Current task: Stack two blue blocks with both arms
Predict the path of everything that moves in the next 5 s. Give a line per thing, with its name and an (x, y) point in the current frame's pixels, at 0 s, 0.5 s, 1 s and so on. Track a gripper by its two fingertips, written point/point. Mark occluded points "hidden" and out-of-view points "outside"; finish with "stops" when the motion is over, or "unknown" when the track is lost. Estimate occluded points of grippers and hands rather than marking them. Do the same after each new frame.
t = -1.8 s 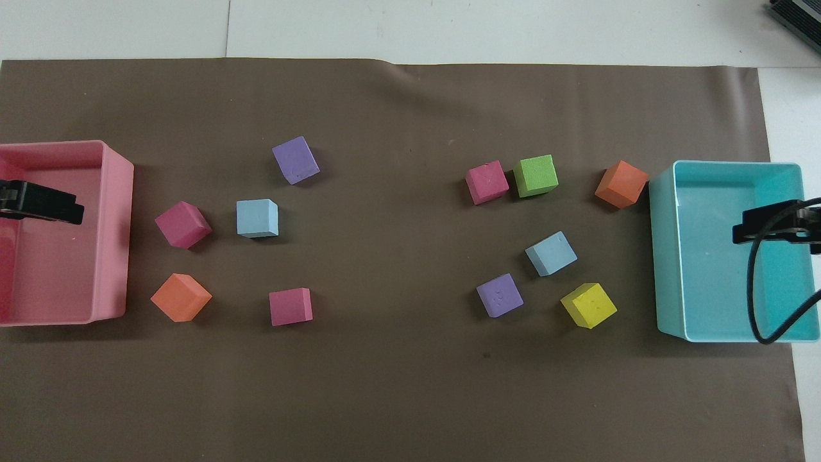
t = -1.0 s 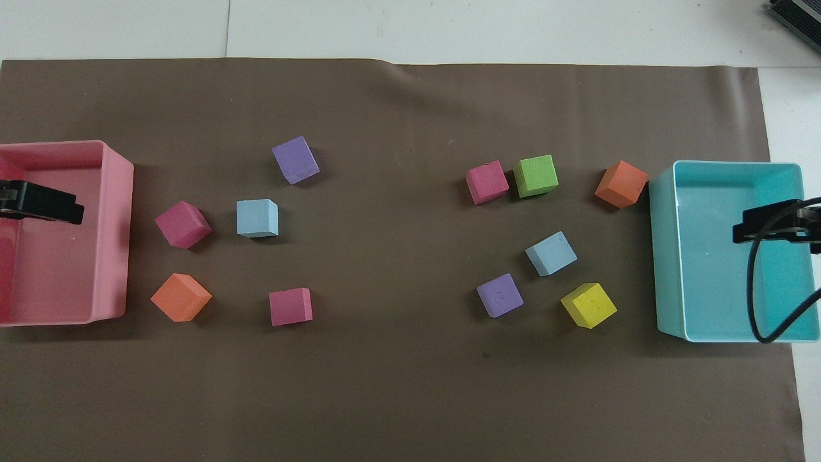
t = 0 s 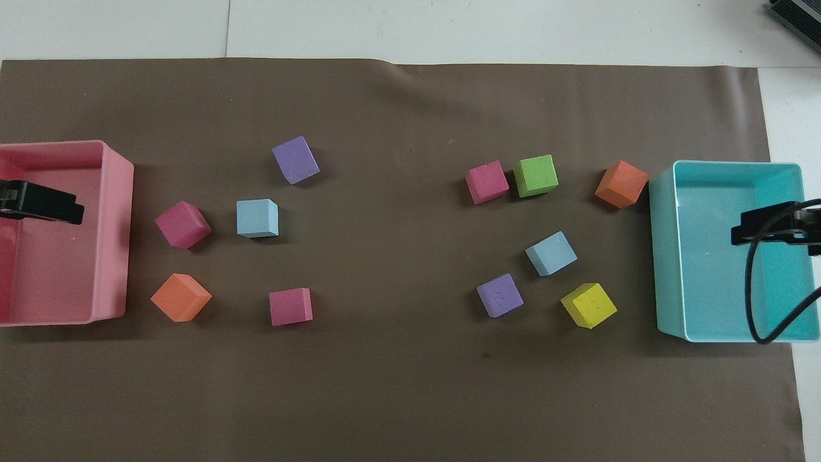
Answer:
light blue block: (552, 254) (552, 254) (552, 254) (552, 254) (552, 254) (552, 254) (552, 254) (552, 254) (552, 252) (554, 246) (551, 233)
robot's right gripper: (810, 245)/(738, 236) (806, 248)/(735, 239) (763, 249)/(697, 243) (665, 241)/(610, 247) (618, 227)/(576, 252) (590, 232)/(553, 258) (570, 241)/(536, 266) (566, 243)/(532, 267) (559, 248)/(537, 263) (566, 242)/(540, 252) (567, 233)/(536, 237)

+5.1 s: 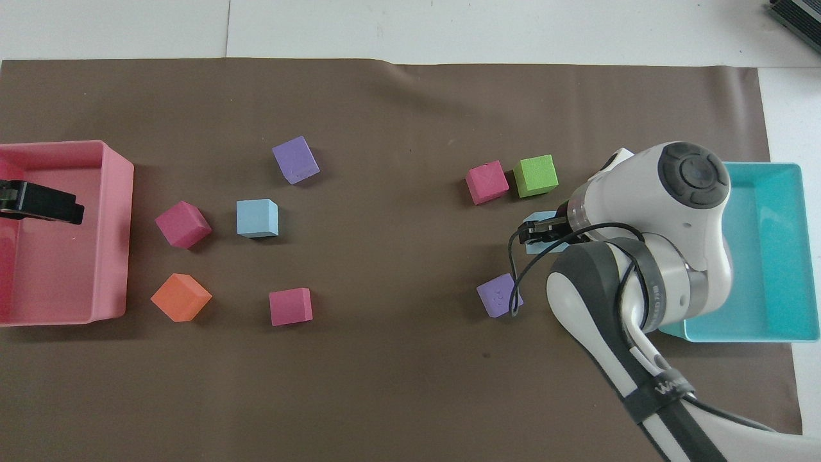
light blue block: (546, 232) (472, 240) (410, 244) (407, 249) hidden hidden hidden (407, 252) stops
robot's left gripper: (73, 215)/outside (73, 215)/outside (73, 215)/outside (73, 215)/outside (74, 221)/outside (77, 205)/outside (108, 174)/(35, 171) (151, 152)/(88, 151) (232, 182)/(180, 184) (266, 199)/(219, 200) (279, 215)/(234, 216)
robot's right gripper: (561, 234)/(530, 237) (484, 244)/(452, 244) (423, 246)/(392, 246) (418, 250)/(388, 251) (417, 253)/(388, 256) (419, 254)/(390, 256) (430, 250)/(386, 253) (461, 220)/(413, 217) (563, 204)/(509, 199) (685, 212)/(626, 204) (771, 227)/(702, 218)

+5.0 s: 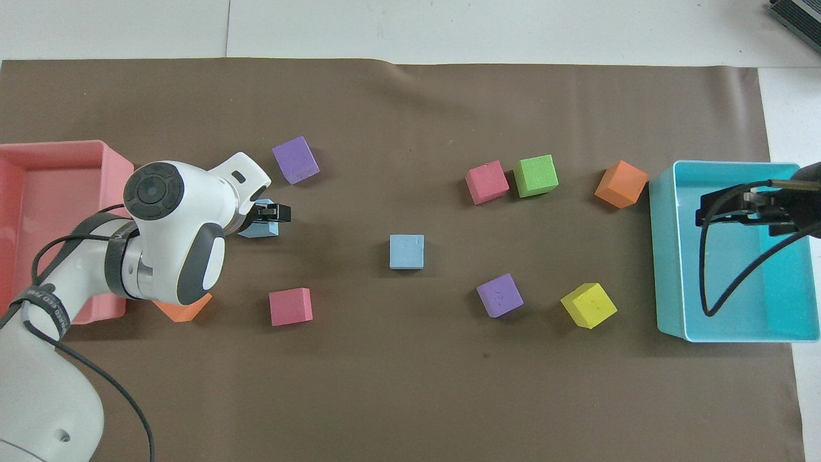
light blue block: (258, 218) (257, 218) (250, 206) (269, 187) (344, 214) (394, 241) hidden hidden hidden hidden hidden
robot's left gripper: (279, 215)/(234, 216) (270, 215)/(243, 216) (265, 203)/(237, 205) (281, 183)/(250, 185) (360, 209)/(328, 208) (412, 241)/(380, 239) (422, 248)/(391, 247) (419, 243)/(389, 243) stops
robot's right gripper: (771, 227)/(702, 218) (818, 248)/(743, 240) outside/(755, 251) outside/(754, 246) stops

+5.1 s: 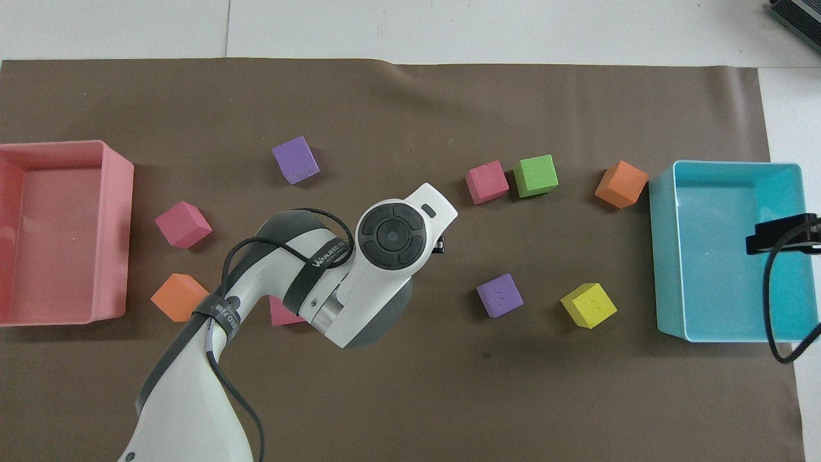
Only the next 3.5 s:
robot's left gripper: (416, 245)/(386, 245) (418, 248)/(388, 248) (418, 247)/(389, 247) (426, 243)/(381, 243) (414, 216)/(361, 219) (308, 212)/(249, 210) (190, 196)/(123, 188) (131, 200)/(60, 193)

